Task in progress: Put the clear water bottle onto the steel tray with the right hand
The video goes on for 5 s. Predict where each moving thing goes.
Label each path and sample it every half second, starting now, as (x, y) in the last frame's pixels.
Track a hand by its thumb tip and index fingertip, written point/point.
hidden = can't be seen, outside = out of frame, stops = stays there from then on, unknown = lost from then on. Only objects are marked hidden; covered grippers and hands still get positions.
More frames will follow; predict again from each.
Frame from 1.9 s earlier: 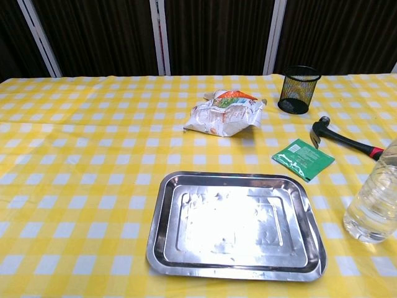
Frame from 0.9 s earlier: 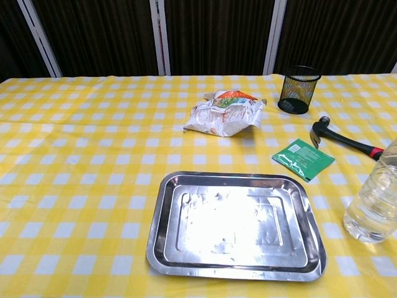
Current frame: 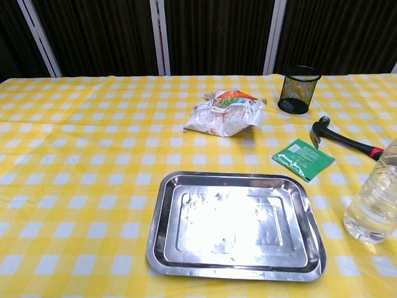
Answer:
clear water bottle: (383, 192) (383, 192) (383, 189) (389, 188) (377, 158) (355, 119) (360, 72) (368, 20) (364, 53) (361, 89) (380, 16)
right robot hand: outside outside (383, 225)/(352, 169) (382, 193)/(372, 171) (364, 170)/(352, 148) (321, 155)/(312, 133) (330, 102)/(321, 83) outside (341, 74)/(325, 62) (337, 108)/(323, 93) outside

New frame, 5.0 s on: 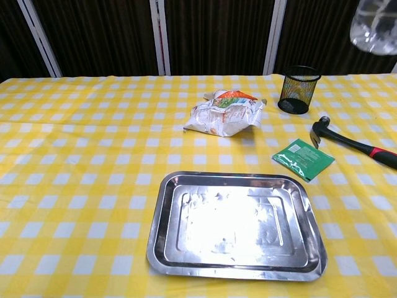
clear water bottle: (380, 16) (385, 56) (378, 125) hidden (387, 133) (336, 114) hidden (390, 152) (329, 154) (272, 149) (280, 151)
right robot hand: outside (396, 16)/(383, 2) (367, 128)/(351, 110) outside (396, 123)/(377, 107) (310, 139)/(300, 121) outside (396, 140)/(381, 122) (315, 168)/(304, 148) (241, 182)/(238, 160) (247, 185)/(244, 162)

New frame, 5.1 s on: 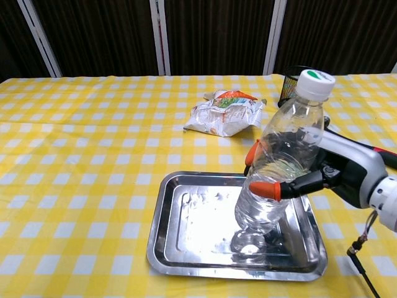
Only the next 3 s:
clear water bottle: (283, 153) (294, 167) (293, 179) (285, 188) (290, 188) stops
right robot hand: (250, 187)/(246, 164) (261, 198)/(257, 174) (262, 209)/(257, 184) (261, 238)/(239, 181) (289, 237)/(261, 168) outside outside

